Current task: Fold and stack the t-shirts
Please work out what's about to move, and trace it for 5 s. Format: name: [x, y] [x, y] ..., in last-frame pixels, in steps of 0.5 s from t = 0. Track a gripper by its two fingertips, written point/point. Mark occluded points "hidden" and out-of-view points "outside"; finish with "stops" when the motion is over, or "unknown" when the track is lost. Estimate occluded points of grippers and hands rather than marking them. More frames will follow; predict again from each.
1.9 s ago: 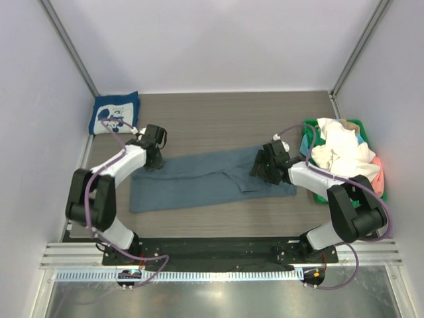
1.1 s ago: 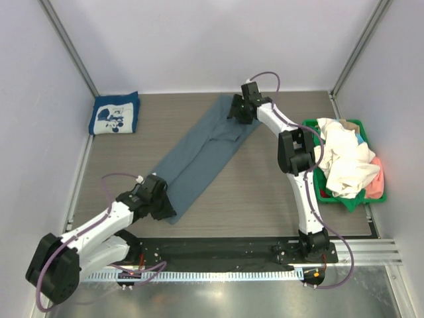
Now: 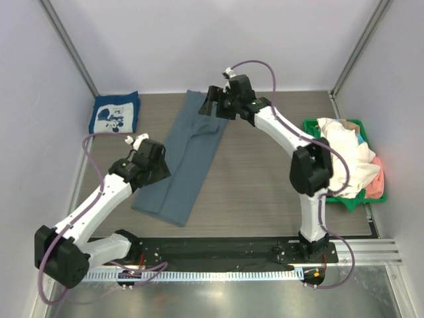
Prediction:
slate blue t-shirt: [185, 158] [185, 158] [185, 158] [190, 159] [200, 162] [207, 164] [208, 164] [210, 152] [209, 140] stops
robot's left gripper: [157, 177]/[168, 173] [141, 177]/[151, 172] [134, 178]/[145, 172] [134, 179]/[145, 174] [163, 191]/[172, 189] [173, 221]/[182, 218] [186, 226]/[188, 226] [197, 193]/[197, 193] [185, 156]/[185, 156] [184, 145]/[184, 145] [182, 141]/[186, 140]
robot's right gripper: [200, 113]/[216, 116] [192, 208]/[208, 206] [178, 220]/[192, 220] [186, 221]/[186, 221] [229, 221]/[229, 221] [239, 222]/[239, 222] [238, 222]/[238, 222] [247, 198]/[247, 198] [244, 150]/[244, 150] [239, 138]/[239, 138] [232, 131]/[240, 132]

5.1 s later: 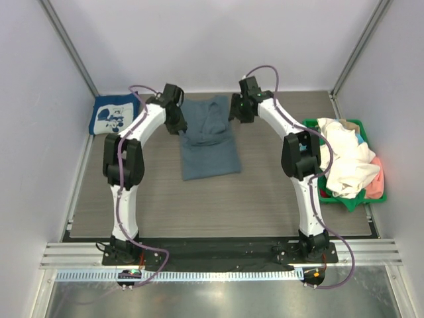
slate blue t-shirt: [208, 138] [208, 138] [208, 138] [208, 139] [209, 143] [213, 162] [213, 161] [213, 160] [212, 157] [211, 152] [211, 152]
robot's left gripper: [180, 133]/[184, 132] [170, 152]/[183, 147] [177, 179]/[188, 173] [186, 178]/[193, 174] [192, 178]/[192, 178] [194, 199]/[194, 199] [190, 176]/[190, 176] [184, 153]/[184, 153] [183, 140]/[183, 140] [172, 123]/[184, 113] [170, 134]/[183, 125]
robot's right gripper: [230, 120]/[241, 122] [239, 145]/[251, 149] [234, 166]/[244, 169] [236, 170]/[240, 171] [241, 172]/[241, 172] [253, 189]/[253, 189] [252, 167]/[252, 167] [245, 143]/[245, 143] [239, 134]/[239, 134] [236, 108]/[247, 113] [209, 121]/[219, 123]

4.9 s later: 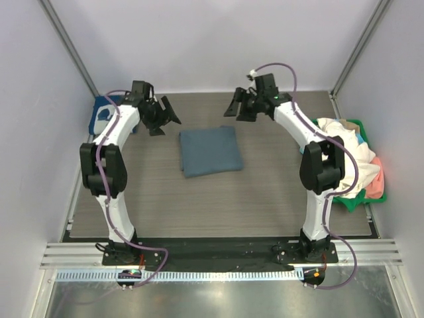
slate blue t-shirt: [211, 152] [211, 152] [210, 152] [210, 152] [210, 152] [210, 152] [206, 150] [170, 139] [139, 124] [125, 107] [124, 106]
robot's left gripper: [166, 133]/[180, 123] [188, 131]/[198, 124] [189, 136]/[199, 130] [170, 119]/[187, 111] [173, 144]/[188, 136] [183, 139]/[194, 132] [188, 135]/[188, 135] [152, 114]/[152, 114] [131, 99]/[131, 99] [116, 76]/[116, 76] [115, 78]/[115, 78]
robot's right gripper: [225, 116]/[236, 119] [213, 136]/[222, 140] [215, 139]/[222, 142] [215, 133]/[224, 137] [229, 134]/[239, 137] [232, 145]/[242, 148] [232, 148]/[242, 150] [230, 152]/[240, 153] [227, 155]/[237, 156] [226, 156]/[236, 157] [224, 157]/[234, 158]

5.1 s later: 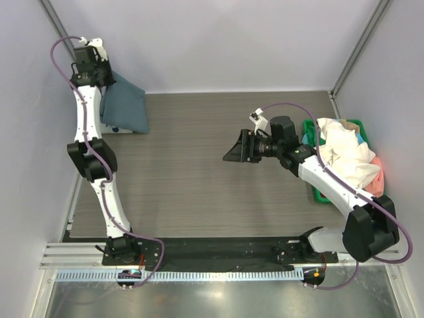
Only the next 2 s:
robot's left gripper: [113, 78]/[113, 78] [108, 78]/[109, 78] [86, 92]/[105, 85] [96, 81]/[117, 72] [147, 126]/[169, 120]
robot's right gripper: [224, 158]/[233, 159] [221, 165]/[231, 166] [220, 170]/[231, 172] [224, 168]/[236, 168] [232, 156]/[245, 157]

